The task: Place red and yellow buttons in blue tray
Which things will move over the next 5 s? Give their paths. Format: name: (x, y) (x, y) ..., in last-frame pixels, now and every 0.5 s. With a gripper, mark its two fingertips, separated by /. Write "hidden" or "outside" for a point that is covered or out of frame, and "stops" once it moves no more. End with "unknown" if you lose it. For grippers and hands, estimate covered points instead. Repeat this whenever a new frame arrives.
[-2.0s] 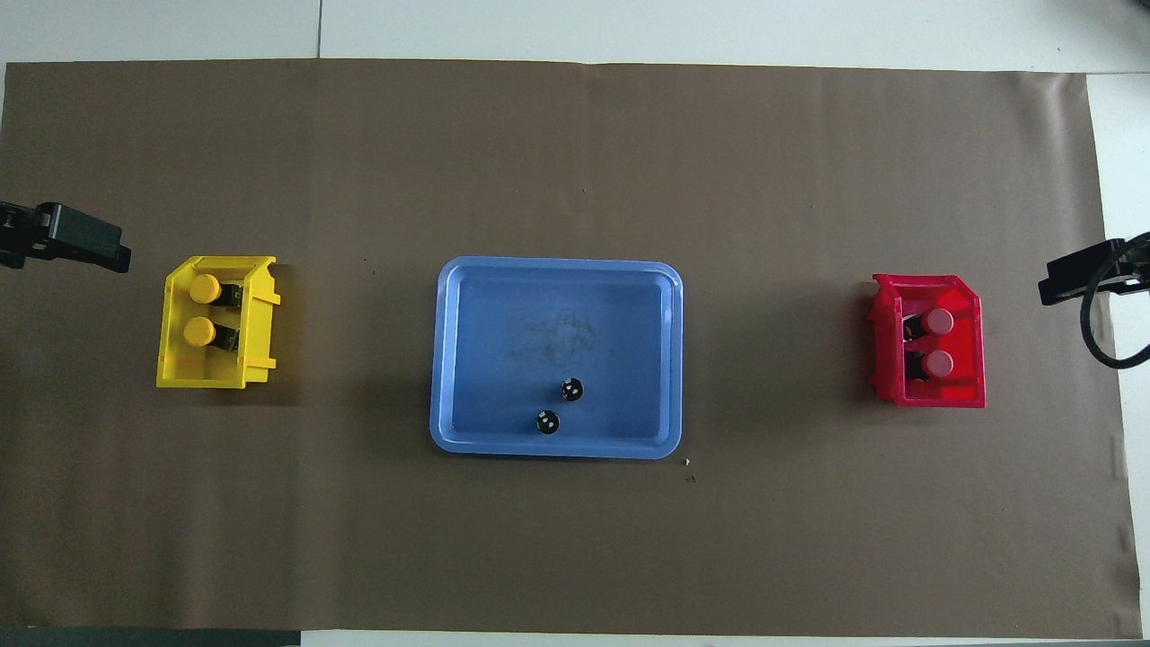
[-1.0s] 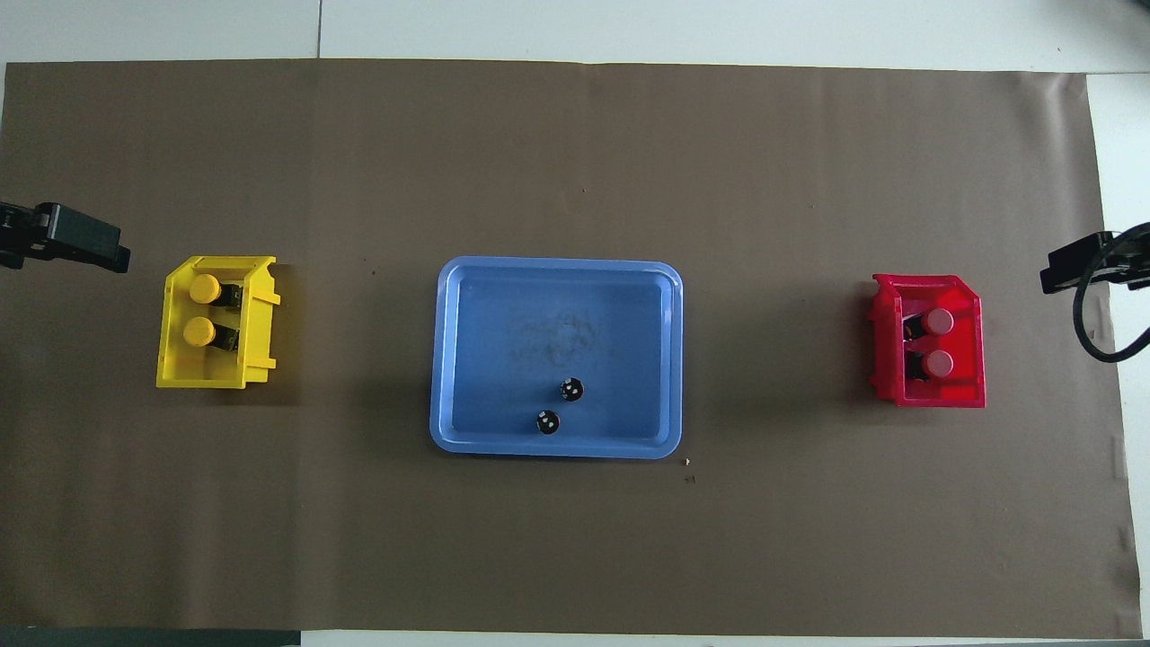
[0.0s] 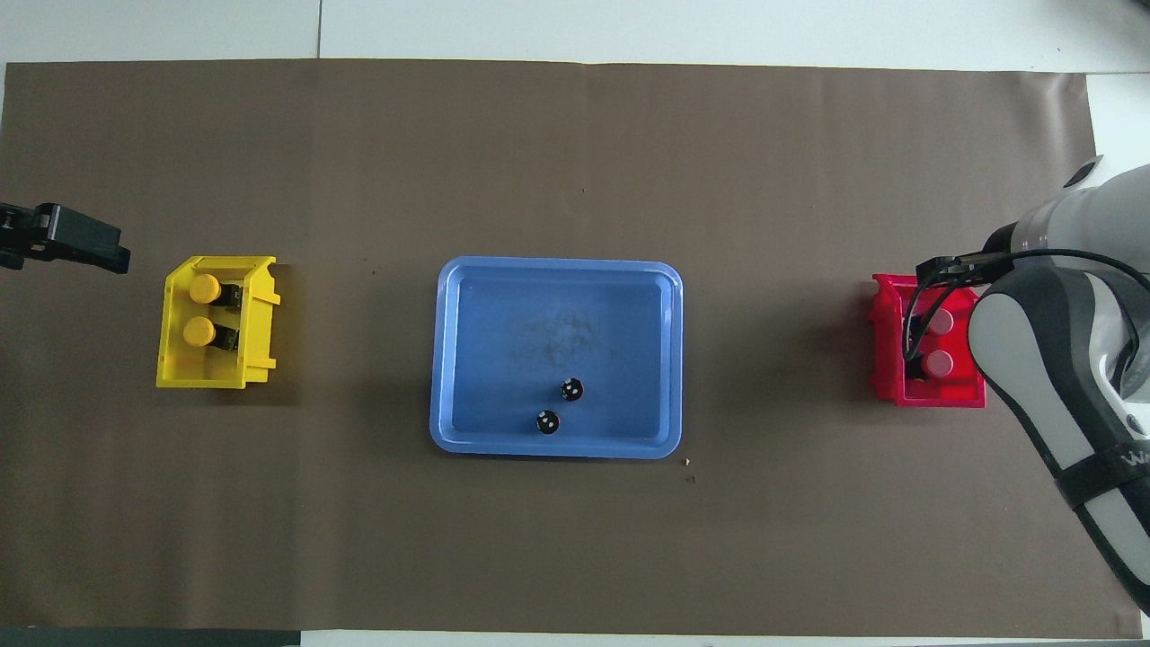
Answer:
red push button: (929, 323) (929, 323) (929, 323) (929, 323) (929, 323) (925, 293) (839, 257) hidden hidden (573, 315) (573, 315)
robot's left gripper: (116, 260)/(16, 257) (116, 260)/(16, 257) (116, 260)/(17, 258) (116, 260)/(17, 258) (116, 262)/(17, 259) (115, 267)/(19, 268) (162, 255)/(95, 259) (213, 263)/(157, 266) (233, 279)/(182, 282) (231, 282)/(184, 285) (217, 282)/(188, 285)
robot's right gripper: (972, 277)/(922, 281) (958, 296)/(912, 301) (959, 304)/(914, 309) (961, 311)/(917, 317) (948, 320)/(919, 324) (975, 290)/(944, 295) (799, 246)/(764, 248) (586, 303)/(556, 299) (589, 309)/(561, 305) (606, 301)/(558, 291) (868, 236)/(802, 237)

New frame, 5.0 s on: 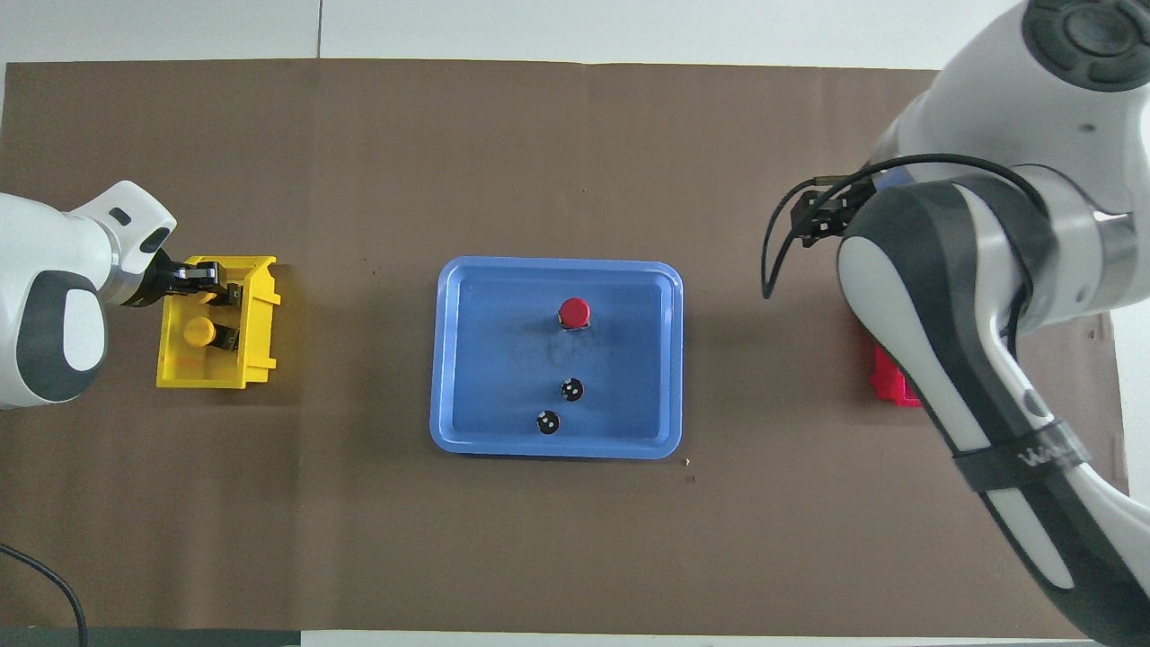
red push button: hidden hidden (929, 365) (929, 365) (926, 355) (916, 325) (907, 296) hidden hidden hidden (649, 323)
yellow push button: (216, 291) (265, 269) (365, 268) (501, 296) (512, 305) stops
robot's left gripper: (217, 282)/(189, 285) (160, 241)/(125, 244) (408, 262)/(376, 268) (508, 288)/(480, 294) (526, 290)/(479, 299) (446, 281)/(375, 288) (256, 256)/(182, 256) (210, 283)/(153, 284) (216, 311)/(163, 313) (225, 318)/(173, 319) (225, 321)/(180, 322)
robot's right gripper: (879, 238)/(813, 239) (983, 310)/(932, 315) (960, 336)/(915, 344) (966, 352)/(923, 360) (961, 357)/(919, 366) (950, 355)/(922, 361) (957, 294)/(923, 302) (694, 292)/(662, 292) (680, 308)/(651, 307) (661, 326)/(632, 325) (723, 283)/(652, 275)

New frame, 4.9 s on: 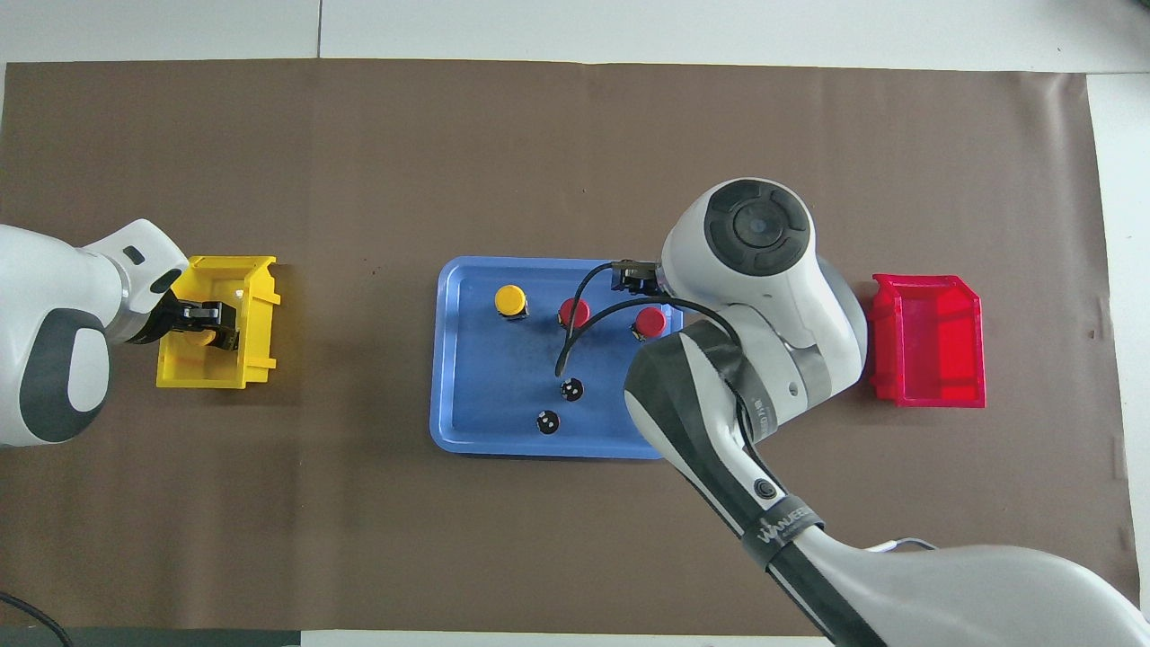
yellow push button: (210, 334) (203, 329) (195, 323) (246, 304) (369, 281) (451, 307) (464, 316) stops
robot's left gripper: (225, 320)/(179, 321) (228, 329)/(183, 330) (219, 327)/(189, 327) (179, 276)/(144, 278) (389, 268)/(358, 274) (457, 294)/(428, 299) (470, 306)/(442, 311) (483, 304)/(441, 311) (418, 267)/(347, 275) (246, 244)/(162, 246) (142, 248)/(51, 244)
robot's right gripper: (708, 294)/(638, 287) (956, 240)/(864, 233) outside/(1060, 279) outside/(1080, 289) outside/(1078, 289) outside/(1075, 291) stops

